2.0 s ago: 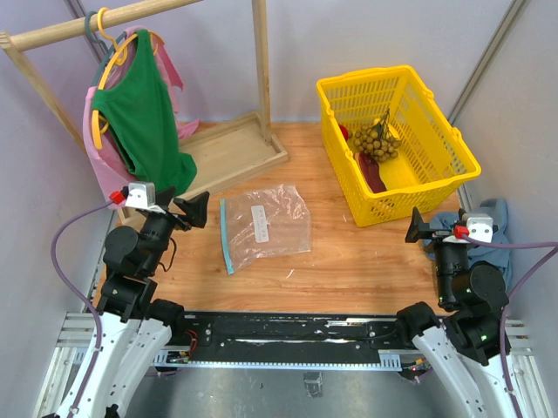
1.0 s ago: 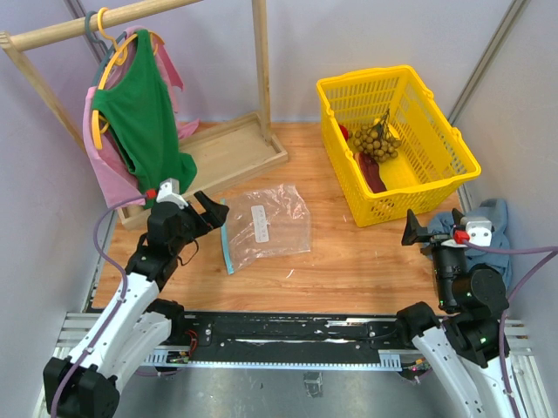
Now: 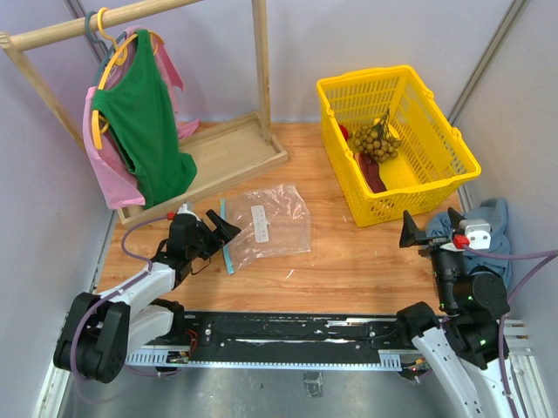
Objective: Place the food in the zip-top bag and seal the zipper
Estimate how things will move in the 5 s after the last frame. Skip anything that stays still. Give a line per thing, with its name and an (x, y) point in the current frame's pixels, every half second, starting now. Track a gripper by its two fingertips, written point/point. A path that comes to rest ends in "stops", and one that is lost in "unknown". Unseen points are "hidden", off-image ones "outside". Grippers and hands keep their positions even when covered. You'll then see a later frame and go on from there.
clear zip-top bag with blue zipper: (264, 226) (271, 221) (273, 223) (274, 222) (271, 219) (253, 201) (229, 180) (220, 180) (247, 191) (268, 191) (269, 194)
robot's left gripper: (222, 243)/(239, 229) (228, 235)/(240, 225) (231, 243)/(242, 231) (234, 239)/(242, 230) (239, 239)/(245, 231) (244, 229)/(244, 229) (226, 188)/(226, 188) (217, 177)/(217, 177) (253, 194)/(253, 194) (275, 202)/(275, 202) (279, 202)/(280, 202)
robot's right gripper: (406, 209)/(447, 206) (405, 210)/(446, 206) (403, 210)/(444, 205) (403, 210)/(444, 205) (402, 210)/(443, 205) (396, 210)/(435, 203) (372, 198)/(408, 184) (322, 191)/(349, 175) (290, 178)/(314, 170) (279, 172)/(301, 170) (279, 181)/(297, 181)

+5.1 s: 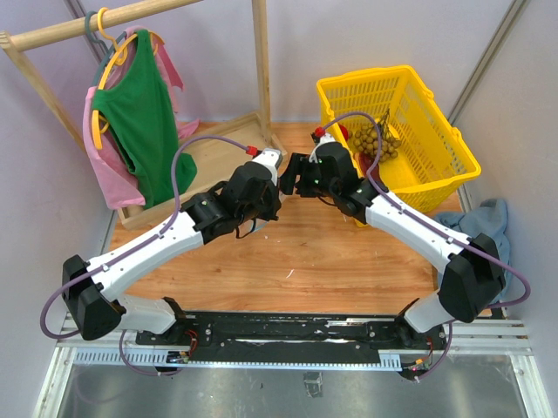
clear zip-top bag with blue zipper: (269, 195) (272, 200) (276, 205) (277, 210) (276, 211) (267, 207) (254, 205) (257, 207) stops
robot's left gripper: (280, 204)/(280, 204) (284, 210)/(286, 210) (269, 202)/(286, 206) (263, 201)/(285, 205) (266, 202)/(282, 205) (249, 200)/(249, 200) (239, 197)/(239, 197) (253, 199)/(253, 199) (249, 194)/(249, 194) (234, 194)/(234, 194) (239, 199)/(239, 199)
robot's right gripper: (276, 184)/(294, 185) (285, 187)/(287, 187) (288, 187)/(289, 187) (287, 191)/(287, 191) (285, 193)/(286, 193) (284, 193)/(284, 193) (275, 196)/(278, 195) (268, 202)/(275, 201) (265, 207)/(276, 205) (279, 205)/(280, 205) (271, 205)/(283, 198)

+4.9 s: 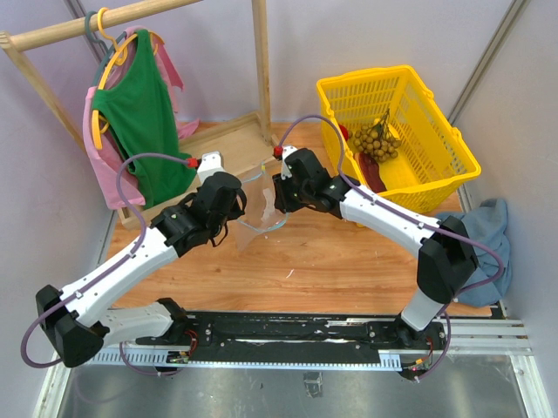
clear zip-top bag with blue zipper: (259, 207) (255, 199) (255, 198) (253, 198) (253, 198) (253, 198) (253, 197) (261, 198) (267, 199) (274, 201) (276, 203)
dark red and orange meat slab: (371, 173) hidden (371, 173) (371, 173) (371, 173) (376, 170) (384, 150) (390, 130) (361, 122) (315, 131) (292, 141)
robot's left gripper: (235, 200)/(235, 200) (240, 196)/(240, 196) (244, 194)/(244, 194) (248, 194)/(248, 194) (251, 194)/(251, 194) (251, 194)/(251, 194) (252, 194)/(252, 194) (257, 195)/(257, 195) (262, 198)/(262, 198) (269, 196)/(269, 196) (271, 195)/(271, 196)
robot's right gripper: (276, 205)/(281, 203) (281, 191)/(302, 178) (352, 148)/(381, 143) (361, 170)/(389, 167) (355, 186)/(380, 182) (358, 183)/(376, 181) (368, 154)/(389, 153) (375, 131)/(397, 129) (337, 127)/(358, 117) (300, 143)/(313, 125) (282, 155)/(290, 135)

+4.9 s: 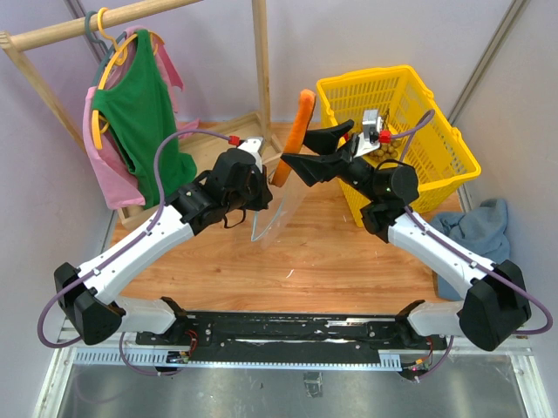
clear zip-top bag with blue zipper: (276, 203) (277, 204) (276, 206) (273, 209) (269, 213) (266, 215) (258, 211) (253, 207) (254, 198) (253, 193) (250, 197)
dark red and orange meat slab: (294, 138) (284, 160) (278, 176) (275, 196) (271, 216) (268, 229) (258, 225) (251, 222) (256, 212) (255, 207) (251, 209)
robot's left gripper: (271, 195)/(271, 196) (272, 196)/(272, 196) (273, 196)/(273, 196) (267, 197)/(267, 197) (262, 194)/(262, 194) (262, 195)/(262, 195) (252, 194)/(252, 194) (253, 186)/(253, 186) (246, 175)/(246, 175) (247, 174)/(247, 174) (246, 181)/(246, 181)
robot's right gripper: (283, 153)/(291, 133) (275, 174)/(282, 155) (271, 192)/(278, 163) (277, 186)/(292, 161) (284, 206)/(305, 191) (288, 212)/(298, 208) (289, 177)/(292, 176) (318, 153)/(339, 142) (370, 137)/(392, 134) (365, 147)/(384, 146) (362, 181)/(381, 181)

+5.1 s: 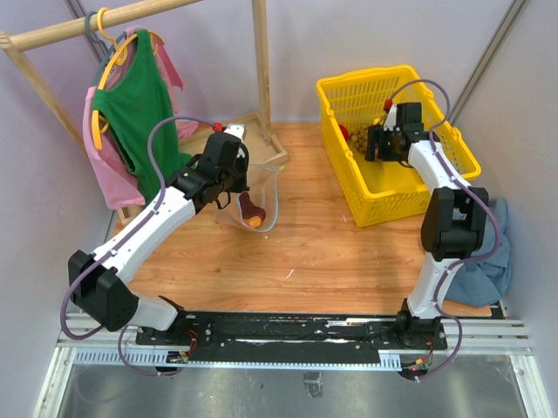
bunch of yellow-brown longans: (373, 139) (374, 144) (372, 147) (373, 158) (373, 159) (374, 157) (377, 164) (383, 173) (388, 171) (391, 152) (362, 148)
yellow mango-like fruit: (386, 131) hidden hidden hidden hidden hidden hidden (369, 136) stops
robot's right gripper: (367, 158)/(387, 158) (362, 141)/(379, 141) (370, 152)/(379, 152) (373, 160)/(393, 161) (362, 152)/(383, 150) (355, 152)/(373, 150) (364, 160)/(370, 160) (372, 166)/(373, 166) (379, 147)/(380, 147) (396, 116)/(397, 116) (339, 122)/(340, 121)

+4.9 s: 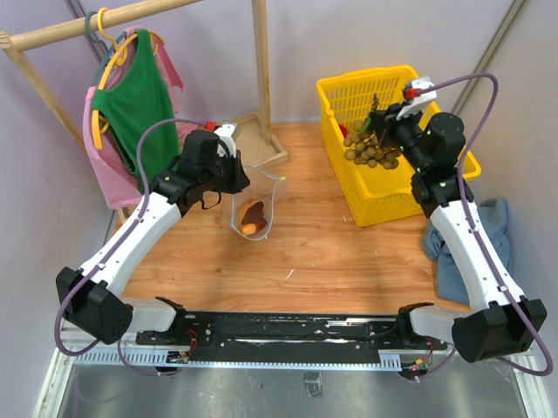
clear zip-top bag with blue zipper: (254, 202) (265, 213) (264, 217) (265, 219) (269, 220) stops
dark red and orange meat slab: (252, 218) (267, 227) (265, 232) (266, 234) (269, 235) (270, 234) (270, 229) (269, 225) (269, 221) hidden hidden
bunch of yellow-brown longans: (372, 142) (294, 187) (273, 210) (267, 219) (269, 223) (271, 223) (274, 219) (278, 216) (282, 212) (277, 216) (273, 219)
robot's left gripper: (249, 181)/(249, 181) (262, 190)/(262, 190) (270, 193)/(270, 193) (273, 194)/(274, 194) (276, 195)/(276, 195) (274, 199)/(274, 199) (268, 208)/(268, 208) (268, 206)/(268, 206) (267, 202)/(267, 202) stops
robot's right gripper: (370, 112)/(371, 112) (296, 150)/(296, 149) (263, 189)/(263, 188) (256, 202)/(256, 200) (252, 212)/(251, 210) (259, 209)/(259, 208) (269, 206)/(269, 205) (268, 209)/(268, 201) (272, 209)/(275, 185) (266, 210)/(273, 182) (297, 208)/(312, 196)

